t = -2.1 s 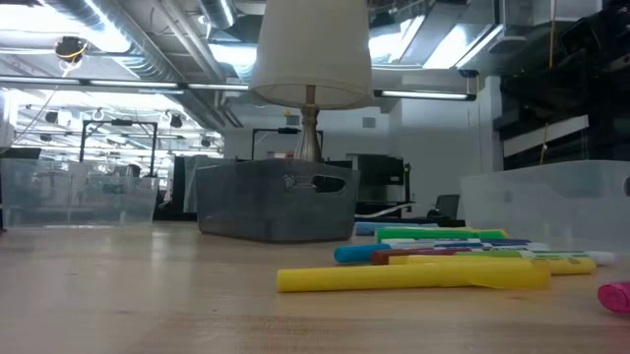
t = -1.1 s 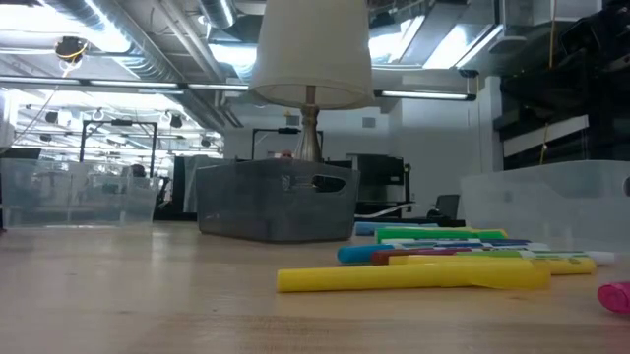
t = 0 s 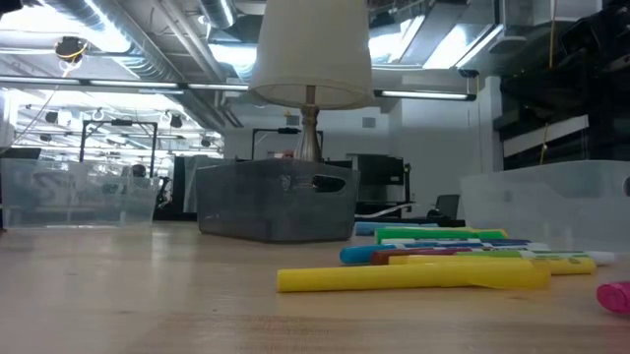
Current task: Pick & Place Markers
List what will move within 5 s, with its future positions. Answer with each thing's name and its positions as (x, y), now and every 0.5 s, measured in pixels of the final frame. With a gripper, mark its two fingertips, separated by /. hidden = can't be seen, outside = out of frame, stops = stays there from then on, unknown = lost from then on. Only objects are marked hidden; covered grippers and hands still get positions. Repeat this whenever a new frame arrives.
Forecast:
orange highlighter: hidden hidden hidden hidden hidden (260, 3) (277, 10) (293, 65) (300, 109) (299, 144) (293, 174)
robot's left gripper: outside outside outside outside outside outside/(272, 1) (282, 9)/(281, 11) (299, 69)/(298, 72) (304, 111)/(303, 115) (304, 150)/(302, 155) (302, 174)/(299, 178)

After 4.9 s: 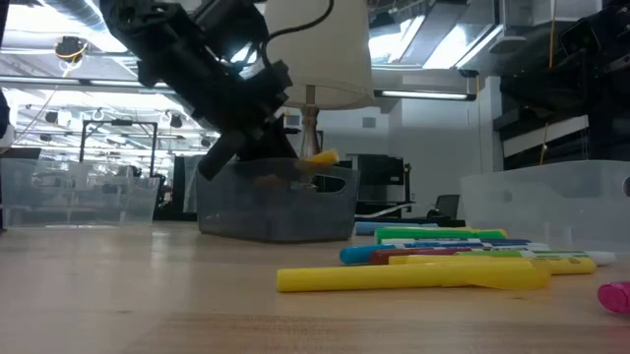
orange highlighter: (296, 170) (281, 189) (265, 209) (249, 228) stops
robot's left gripper: (302, 171)/(299, 175) (302, 175)/(298, 183) (302, 175)/(298, 183) (308, 157)/(305, 165) (310, 122)/(307, 132) (304, 64)/(302, 74) (289, 23)/(277, 21) outside (327, 11)/outside (381, 129)/(387, 111) (368, 191)/(373, 179)

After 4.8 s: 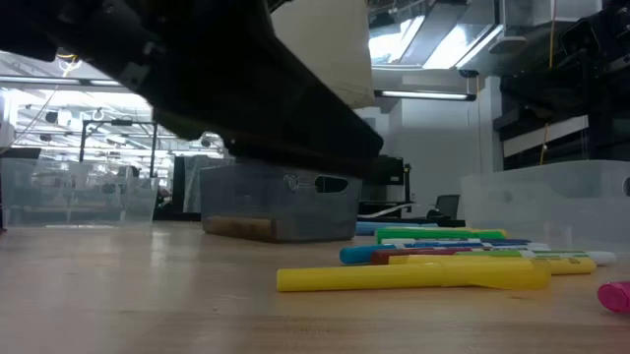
yellow highlighter: (413, 276) (413, 276) (413, 276) (413, 276) (413, 276) (411, 276) (440, 279) (432, 278) (417, 187) (404, 73) (335, 70)
robot's left gripper: (376, 168)/(382, 156) (358, 219)/(364, 210) (364, 217)/(368, 201) (390, 185)/(395, 148) (324, 249)/(320, 246) (343, 298)/(344, 314) (323, 299)/(324, 306) (325, 287)/(325, 290) (339, 150)/(340, 149) (333, 79)/(334, 78) (279, 62)/(279, 62)

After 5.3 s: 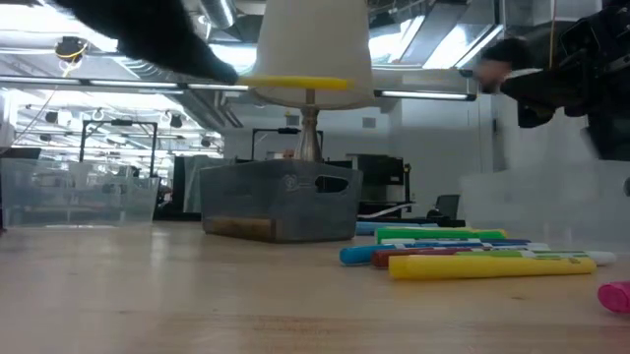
yellow highlighter: (290, 82) (240, 98) (207, 103) (180, 144) (147, 130) (113, 140) (91, 157) (87, 184) (82, 211) (81, 221) (81, 221)
robot's left gripper: (237, 80)/(237, 80) (196, 98)/(197, 98) (174, 103)/(175, 102) (151, 138)/(152, 138) (116, 115)/(118, 115) (68, 119)/(69, 119) (62, 120)/(63, 121) (63, 119)/(64, 121) (86, 88)/(88, 87) (167, 12)/outside outside

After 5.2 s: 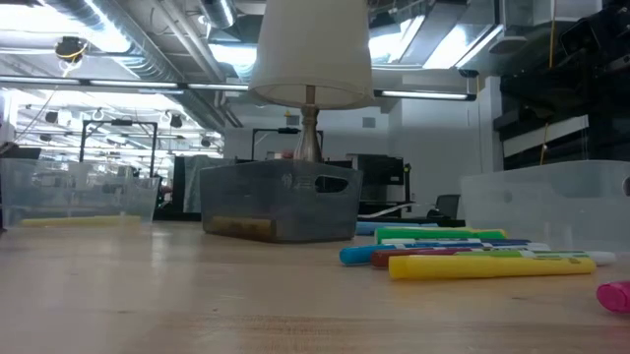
yellow highlighter: (492, 265) (492, 265) (492, 265) (492, 265) (500, 266) (512, 257) (489, 212) (466, 167) (423, 113) (362, 66) (274, 59)
light blue dry-erase marker: (423, 252) (423, 252) (423, 252) (423, 252) (411, 249) (387, 245) stops
brown dry-erase marker: (461, 257) (461, 257) (461, 257) (461, 257) (455, 255) (443, 252) stops
magenta dry-erase marker: (500, 257) (500, 257) (500, 257) (500, 257) (495, 256) (485, 255) (486, 255) (488, 256) (495, 257) (502, 258) (492, 256)
lime green dry-erase marker: (534, 259) (534, 259) (534, 259) (534, 259) (532, 258) (531, 258) (535, 259) (540, 260) (547, 261) (552, 262) (552, 262)
robot's left gripper: outside outside (421, 66)/(424, 57) (470, 132)/(486, 130) (457, 246)/(472, 254) (434, 281)/(447, 291) (437, 272)/(441, 275) (425, 183)/(429, 185) (406, 120)/(409, 120) (328, 57)/(330, 57) (237, 48)/(238, 49)

